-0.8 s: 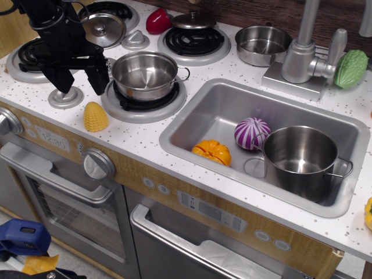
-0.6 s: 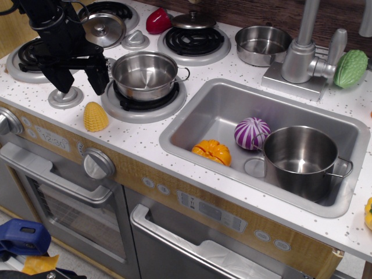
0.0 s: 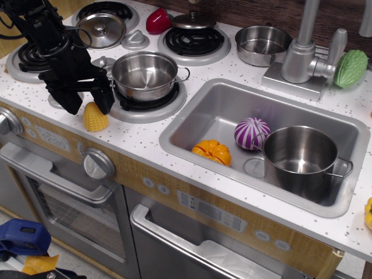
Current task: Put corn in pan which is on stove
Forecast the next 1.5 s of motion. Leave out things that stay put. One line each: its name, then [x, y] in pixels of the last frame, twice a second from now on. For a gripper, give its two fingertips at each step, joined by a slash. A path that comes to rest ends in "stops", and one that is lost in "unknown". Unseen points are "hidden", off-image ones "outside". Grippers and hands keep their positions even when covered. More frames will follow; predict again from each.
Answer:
yellow toy corn: [95, 117] [94, 117] [85, 117] [89, 58]
black robot gripper: [74, 115]/[106, 115] [76, 123]/[106, 124] [73, 122]/[98, 124] [77, 62]/[103, 67]

